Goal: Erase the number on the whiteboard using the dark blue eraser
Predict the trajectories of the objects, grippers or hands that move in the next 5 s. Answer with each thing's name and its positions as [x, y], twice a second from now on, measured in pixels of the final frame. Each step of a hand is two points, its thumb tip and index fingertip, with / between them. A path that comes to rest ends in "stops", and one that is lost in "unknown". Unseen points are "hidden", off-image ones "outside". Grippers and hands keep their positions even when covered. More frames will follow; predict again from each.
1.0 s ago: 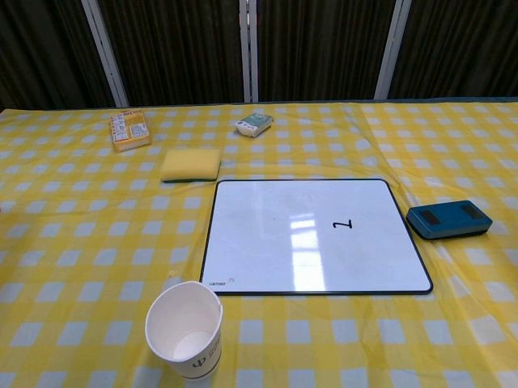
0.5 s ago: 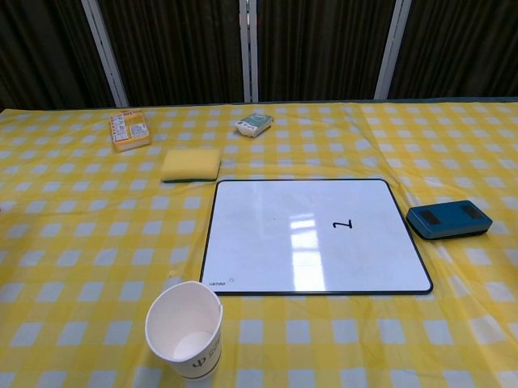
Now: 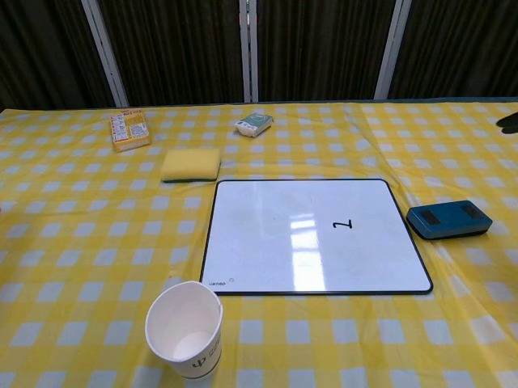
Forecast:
dark blue eraser: [449, 220] [449, 220] [449, 220] [449, 220] [447, 220] [425, 205] [373, 187] [310, 205] [301, 224] [336, 217] [312, 232]
right robot hand: [516, 202]/[502, 131] [496, 226]/[446, 165] [475, 231]/[430, 184] [461, 237]/[423, 200] [450, 235]/[423, 207] [426, 216]/[405, 190] [376, 199]/[356, 169] [313, 218]/[294, 187] [302, 236]/[286, 207] [337, 228]/[320, 202] [312, 243]/[295, 216]

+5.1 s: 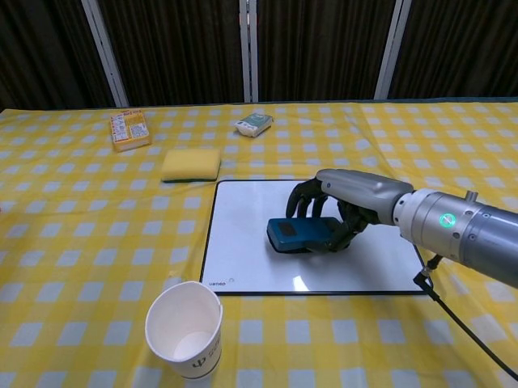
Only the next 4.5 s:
dark blue eraser: [306, 235] [307, 231] [333, 218] [306, 237] [310, 236] [363, 206] [416, 178] [450, 189] [449, 214] [448, 217]
right robot hand: [306, 246]/[289, 218] [304, 242]/[288, 215] [330, 230]/[316, 202] [303, 250]/[286, 221] [307, 249]/[291, 220] [360, 218]/[345, 190] [412, 190]/[397, 161] [446, 201]/[429, 171] [470, 220]/[440, 155] outside

